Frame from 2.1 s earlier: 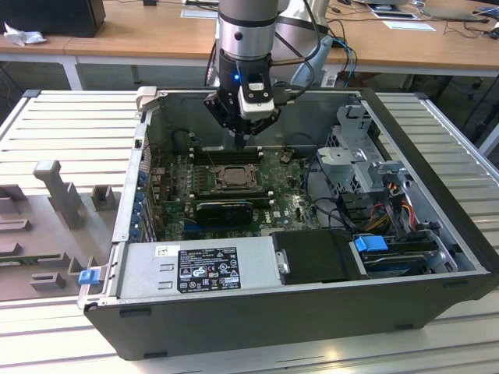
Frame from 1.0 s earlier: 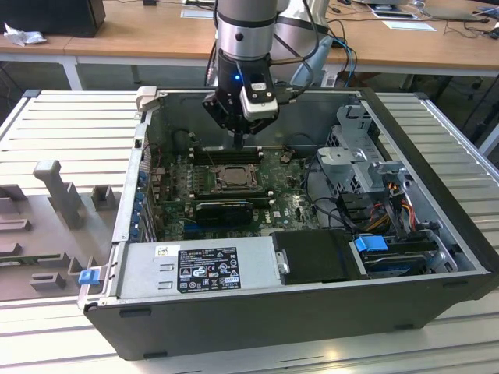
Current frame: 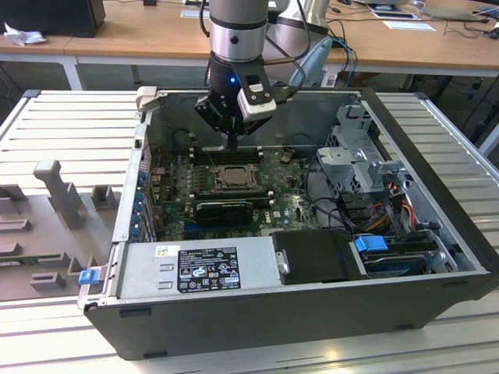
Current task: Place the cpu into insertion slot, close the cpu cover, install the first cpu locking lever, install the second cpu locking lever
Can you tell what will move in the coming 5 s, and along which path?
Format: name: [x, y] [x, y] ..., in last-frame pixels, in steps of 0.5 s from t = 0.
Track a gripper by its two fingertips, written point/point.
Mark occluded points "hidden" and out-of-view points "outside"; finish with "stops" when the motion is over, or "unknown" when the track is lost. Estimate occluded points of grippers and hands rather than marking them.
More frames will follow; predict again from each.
gripper: [233, 149]/[232, 149] [232, 149]/[232, 149] [232, 149]/[232, 149] [232, 149]/[232, 149] [232, 149]/[232, 149] [225, 150]/[225, 150] [217, 151]/[217, 151] [214, 152]/[213, 152] [204, 155]/[204, 155] [197, 153]/[197, 153] [196, 149]/[196, 149]

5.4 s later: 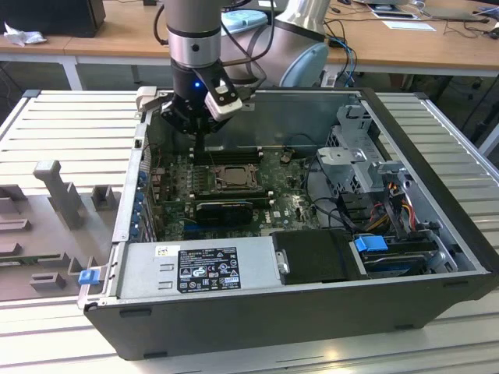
first metal CPU locking lever: [211, 154] [212, 154] [215, 154] [220, 156] [225, 157] [231, 159] [232, 159] [232, 160] [233, 161] stops
gripper: [201, 149]/[200, 149] [204, 149]/[204, 149] [206, 149]/[206, 149] [213, 150]/[212, 150] [226, 151]/[225, 151] [227, 150]/[226, 150] [233, 153]/[233, 153] [235, 154]/[235, 154] [239, 157]/[239, 157] [241, 159]/[241, 159] [241, 161]/[241, 161]

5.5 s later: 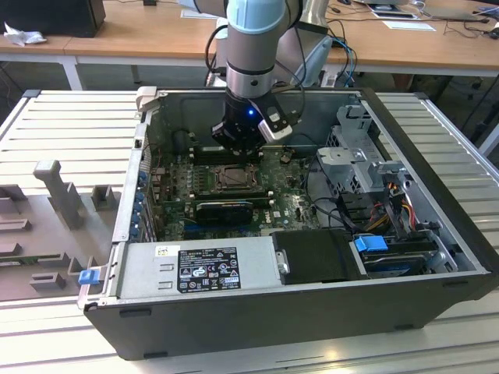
gripper: [242, 162]/[242, 162] [242, 164]/[242, 164] [242, 163]/[242, 163] [242, 158]/[242, 158] [243, 159]/[242, 159] [243, 161]/[243, 161] [243, 157]/[243, 157] [244, 158]/[244, 158] [245, 166]/[245, 166] [246, 167]/[245, 167] [246, 173]/[246, 173]

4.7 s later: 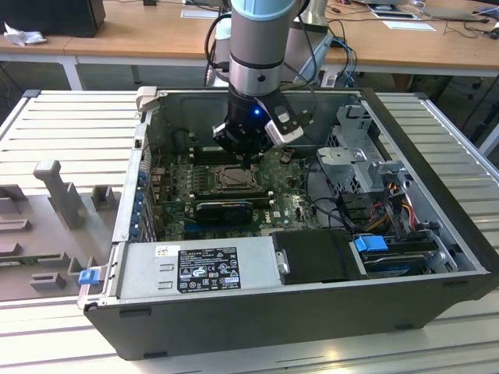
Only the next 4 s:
gripper: [246, 168]/[246, 168] [245, 177]/[245, 177] [244, 181]/[244, 181] [233, 183]/[233, 183] [229, 185]/[228, 185] [226, 188]/[226, 188] [221, 191]/[221, 191] [219, 191]/[218, 191] [214, 191]/[214, 191]

